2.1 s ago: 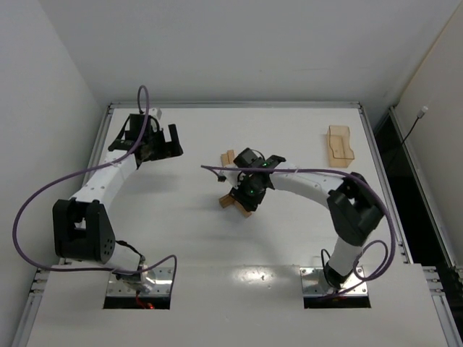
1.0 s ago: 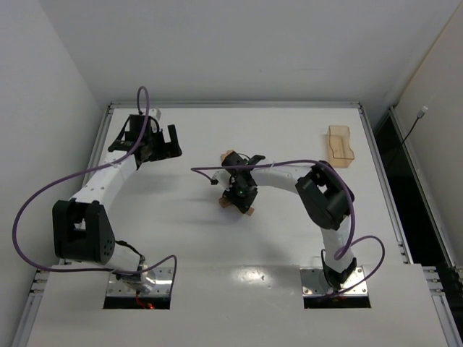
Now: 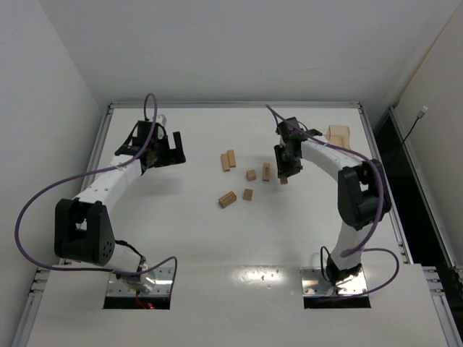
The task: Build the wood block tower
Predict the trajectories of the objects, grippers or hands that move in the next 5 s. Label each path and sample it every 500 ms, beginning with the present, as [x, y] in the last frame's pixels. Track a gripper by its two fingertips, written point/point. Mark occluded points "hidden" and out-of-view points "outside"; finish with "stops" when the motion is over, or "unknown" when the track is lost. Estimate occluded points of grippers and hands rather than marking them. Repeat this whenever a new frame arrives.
long wooden block: [283, 175] [276, 175] [277, 174] [276, 174] [276, 174] [276, 174] [276, 174] [272, 175] [268, 174] stops
robot's right gripper: [280, 176]/[283, 176] [273, 176]/[277, 176] [270, 175]/[282, 175] [278, 162]/[283, 162] [292, 166]/[292, 166] [286, 173]/[286, 173] [283, 176]/[283, 176] [278, 174]/[278, 174] [271, 176]/[271, 176] [268, 169]/[268, 169] [271, 175]/[271, 175]

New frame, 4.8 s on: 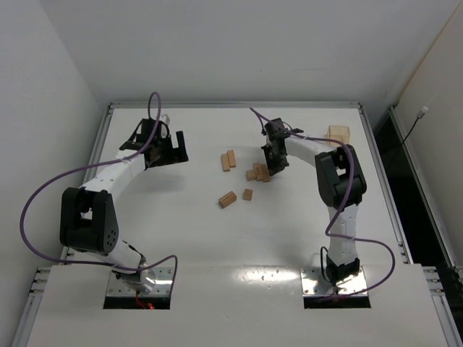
long wooden block: [265, 173] [265, 173] [260, 173] [254, 174] stops
long wooden block with printed mark: [258, 171] [258, 171] [254, 172] [247, 173] stops
small wooden cube: [251, 175] [251, 175] [247, 175] [240, 176] [237, 176] stops
long wooden block: [225, 163] [225, 163] [225, 163] [225, 163] [225, 163] [225, 163] [225, 163] [223, 162] [223, 160] [227, 163] [223, 174]
long wooden block: [231, 158] [231, 158] [231, 158] [231, 158] [231, 158] [231, 158] [231, 158] [229, 158] [229, 155] [233, 159] [230, 170]
robot's left gripper: [167, 162]/[189, 158] [167, 162]/[189, 159] [167, 162]/[189, 158] [169, 162]/[191, 159] [199, 158]/[221, 158] [218, 153]/[240, 152] [218, 163]/[238, 162] [223, 163]/[232, 162] [222, 162]/[232, 161] [230, 162]/[239, 162] [224, 175]/[233, 175]
robot's right gripper: [270, 174]/[270, 174] [269, 175]/[269, 175] [264, 174]/[264, 174] [267, 170]/[274, 169] [299, 155]/[307, 154] [307, 159]/[315, 158] [308, 161]/[315, 160] [308, 163]/[316, 163] [308, 169]/[316, 169] stops

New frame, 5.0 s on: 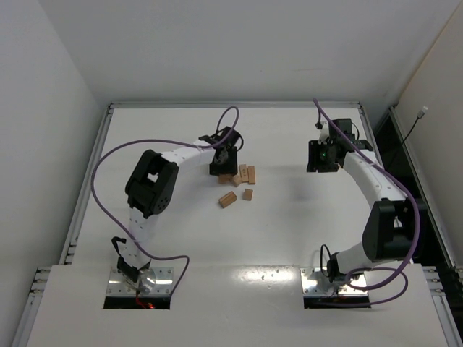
long wooden block: [222, 175] [226, 176] [228, 166] [226, 172] [224, 179] [216, 179] [180, 163] [167, 158] stops
long wooden block: [229, 171] [233, 171] [235, 162] [233, 168] [230, 175] [223, 176] [187, 158] [174, 153] stops
robot's left gripper: [224, 175]/[233, 175] [228, 176]/[238, 177] [230, 165]/[240, 165] [230, 170]/[240, 170] [228, 177]/[237, 178] [220, 187]/[230, 189] [180, 160]/[190, 158] [168, 157]/[178, 154] stops
robot's right gripper: [308, 170]/[316, 170] [307, 172]/[315, 172] [307, 175]/[314, 175] [307, 175]/[314, 175] [307, 175]/[314, 175] [303, 171]/[306, 171] [247, 152]/[247, 152] [235, 168]/[235, 168] stops

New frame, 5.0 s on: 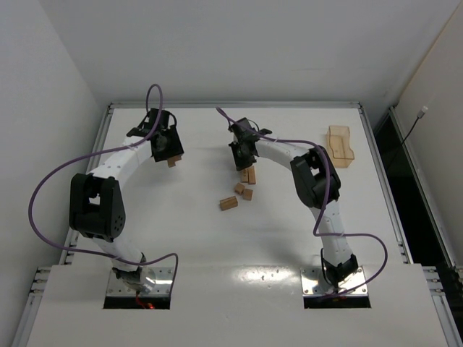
long wooden block: [252, 175] [252, 175] [252, 175] [252, 175] [252, 175] [252, 175] [252, 175] [252, 175] [252, 175] [250, 174] [242, 170]
long wooden block with printed mark: [245, 173] [245, 173] [245, 173] [245, 173] [245, 173] [245, 173] [245, 173] [245, 173] [245, 174] [244, 173] [235, 171]
long wooden block: [170, 158] [171, 158] [185, 160] [228, 167] [246, 173] [245, 173] [245, 174] [245, 174] [245, 174] [244, 173] [235, 169]
long wooden block: [176, 153] [178, 153] [191, 155] [236, 163] [253, 170] [252, 170] [252, 170] [252, 171] [252, 171] [251, 169] [243, 165]
robot's left gripper: [171, 157]/[181, 154] [172, 157]/[182, 154] [188, 163]/[198, 161] [233, 170]/[243, 169] [248, 171]/[258, 171] [245, 173]/[255, 173] [245, 174]/[255, 174] [244, 175]/[259, 175] [243, 177]/[259, 177] [246, 175]/[256, 176] [233, 168]/[243, 167]
robot's right gripper: [238, 169]/[238, 169] [228, 153]/[229, 152] [255, 153]/[269, 146] [304, 155]/[322, 152] [308, 166]/[326, 164] [305, 167]/[322, 166] [304, 168]/[321, 167] [303, 170]/[320, 169] stops

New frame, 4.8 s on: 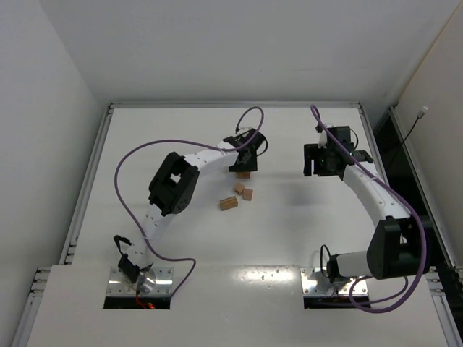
long wooden block: [247, 171] [236, 170] [236, 170] [236, 170] [236, 170] [236, 170] [236, 170] [236, 170] [236, 170] hidden hidden
long wooden block with printed mark: [239, 171] [230, 171] stops
long wooden block: [239, 169] [230, 169] stops
long wooden block: [247, 166] [237, 165] [236, 165] [236, 165] [236, 165] [236, 165] [236, 165] [236, 165] [236, 165] hidden hidden
robot's left gripper: [240, 170]/[249, 170] [230, 171]/[239, 170] [230, 171]/[240, 171] [227, 171]/[247, 170] [220, 173]/[242, 173] [221, 132]/[246, 135] [171, 151]/[195, 149] [167, 152]/[190, 148] [170, 152]/[191, 148] [169, 154]/[190, 148] [165, 154]/[185, 148]
robot's right gripper: [305, 171]/[321, 171] [304, 173]/[320, 173] [303, 173]/[320, 173] [303, 173]/[319, 173] [304, 172]/[321, 172] [290, 179]/[307, 170] [255, 189]/[259, 178] [251, 190]/[259, 172] [247, 201]/[252, 186] [246, 203]/[250, 191] [246, 195]/[248, 189]

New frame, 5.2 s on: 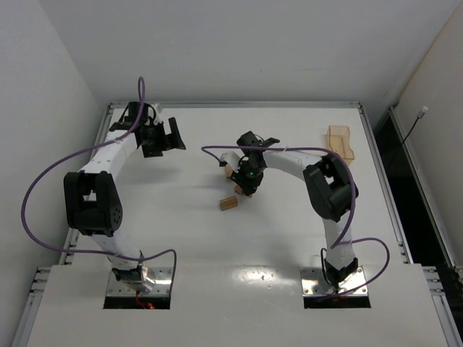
small wooden cube: [248, 192] [248, 168] [241, 158] [235, 160] stops
robot's left gripper: [165, 154]/[186, 147] [161, 159]/[182, 151] [155, 154]/[177, 146] [155, 154]/[176, 146] [156, 154]/[178, 146] stops
robot's right gripper: [247, 194]/[248, 190] [247, 171]/[251, 167] [235, 158]/[240, 156] [230, 158]/[235, 157] [230, 162]/[235, 161] [230, 159]/[235, 158] [229, 158]/[234, 157] [229, 158]/[234, 157] [225, 158]/[238, 156] [231, 156]/[245, 147] [246, 202]/[249, 192]

